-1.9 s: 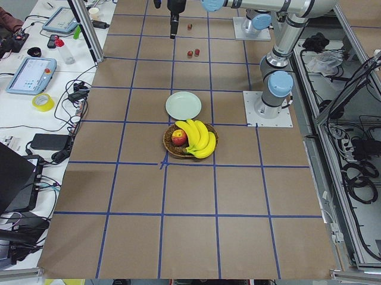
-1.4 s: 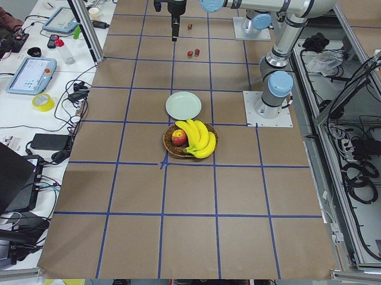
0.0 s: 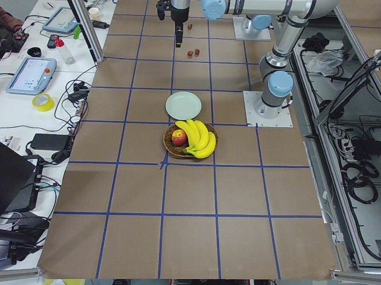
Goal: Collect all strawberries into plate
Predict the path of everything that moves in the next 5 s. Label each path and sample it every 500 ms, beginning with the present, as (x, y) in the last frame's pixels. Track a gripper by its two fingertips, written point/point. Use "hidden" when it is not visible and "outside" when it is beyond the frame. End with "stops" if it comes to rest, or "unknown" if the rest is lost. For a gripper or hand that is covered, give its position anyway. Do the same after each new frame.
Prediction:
red strawberry: (190, 54) (190, 54) (190, 54) (190, 54) (190, 54) (190, 54) (189, 55) (187, 61) (187, 67) (187, 70) (187, 71)
robot's right gripper: outside outside (174, 21)/(175, 13) (182, 46)/(183, 37) (189, 55)/(190, 47) (191, 58)/(192, 52) (191, 57)/(191, 54) (187, 60)/(188, 58) (187, 72)/(188, 70) (187, 70)/(189, 64) (188, 54)/(190, 46)

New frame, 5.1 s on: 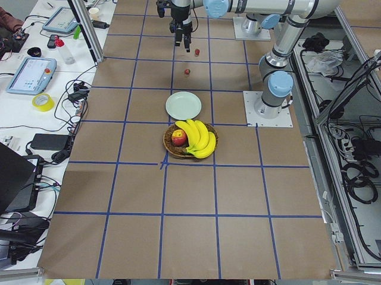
red strawberry: (187, 72) (187, 72) (187, 72) (187, 72) (187, 72) (187, 72) (186, 71) (184, 68) (181, 69) (178, 80) (175, 90)
robot's left gripper: (178, 47)/(177, 34) (177, 58)/(177, 45) (183, 69)/(183, 57) (187, 74)/(185, 63) (186, 78)/(184, 69) (188, 77)/(187, 70) (188, 76)/(187, 71) (186, 74)/(186, 70) (175, 69)/(175, 65) (168, 77)/(168, 73) (171, 94)/(171, 90)
robot's right gripper: (190, 52)/(192, 44) (196, 55)/(197, 48) (197, 56)/(198, 51) (195, 54)/(195, 51) (191, 51)/(192, 48) (189, 51)/(190, 48) (186, 53)/(187, 50) (185, 54)/(186, 51) (184, 56)/(186, 54) (184, 66)/(185, 64) (186, 73)/(187, 70)

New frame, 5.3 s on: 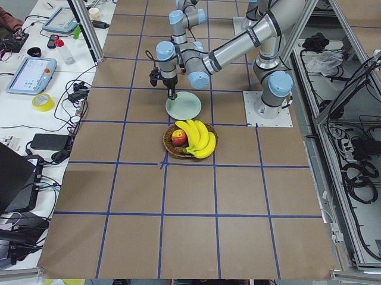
red strawberry: (173, 96) (183, 104) (190, 109) (194, 109) stops
robot's left gripper: (175, 103)/(175, 98) (183, 107)/(183, 103) (179, 107)/(180, 96) (175, 84)/(174, 72) (183, 75)/(178, 65) (187, 76)/(181, 68) (187, 78)/(181, 70) (187, 79)/(182, 73) (186, 77)/(181, 71) stops
robot's right gripper: (184, 73)/(187, 67) (179, 57)/(182, 50) (173, 36)/(175, 29) (183, 29)/(185, 22) (188, 30)/(189, 24) (191, 33)/(192, 27) (191, 32)/(192, 29) (188, 31)/(189, 28) (184, 39)/(185, 36) (183, 44)/(184, 42) (183, 44)/(184, 42)

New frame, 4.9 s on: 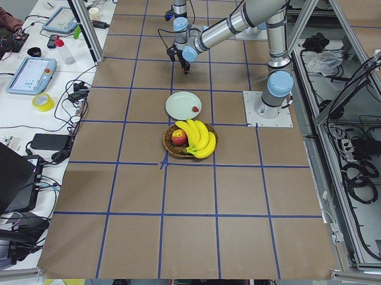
red strawberry: (185, 69) (183, 70) (182, 74) (181, 86) (181, 98) (179, 106) (177, 109) stops
robot's left gripper: (186, 75)/(183, 70) (186, 75)/(184, 71) (180, 76)/(178, 71) (177, 88)/(177, 83) (180, 103)/(180, 98) (181, 108)/(182, 100) (176, 104)/(178, 92) (174, 88)/(178, 78) (177, 77)/(183, 66) (183, 73)/(189, 64) (186, 75)/(191, 66)
robot's right gripper: (183, 44)/(184, 42) (183, 45)/(184, 42) (182, 45)/(184, 43) (184, 54)/(185, 52) (188, 72)/(189, 70) (188, 73)/(191, 68) (185, 47)/(189, 40) (183, 12)/(187, 4) outside outside outside

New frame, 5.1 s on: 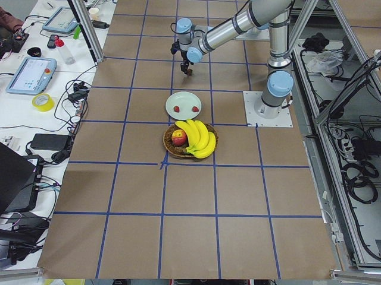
red strawberry: (189, 72) (189, 72) (189, 72) (187, 72) (182, 73) (179, 76) (177, 84) (175, 93) (177, 100) (182, 104) (185, 106)
robot's left gripper: (186, 75)/(192, 65) (187, 74)/(192, 66) (187, 75)/(192, 68) (189, 75)/(192, 71) (187, 74)/(189, 71) (177, 79)/(179, 76) (172, 91)/(173, 87) (174, 99)/(175, 95) (178, 104)/(178, 100) (182, 106)/(183, 102) (180, 108)/(181, 97)

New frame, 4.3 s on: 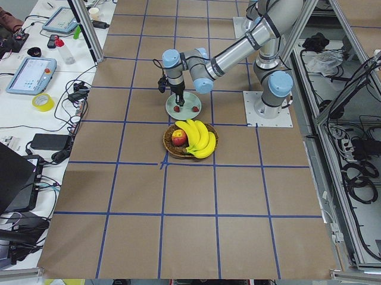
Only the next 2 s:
red strawberry: (181, 103) (184, 105) (187, 107) stops
robot's left gripper: (182, 106)/(182, 102) (182, 108)/(183, 100) (176, 102)/(177, 90) (172, 76)/(172, 65) (176, 43)/(177, 33)

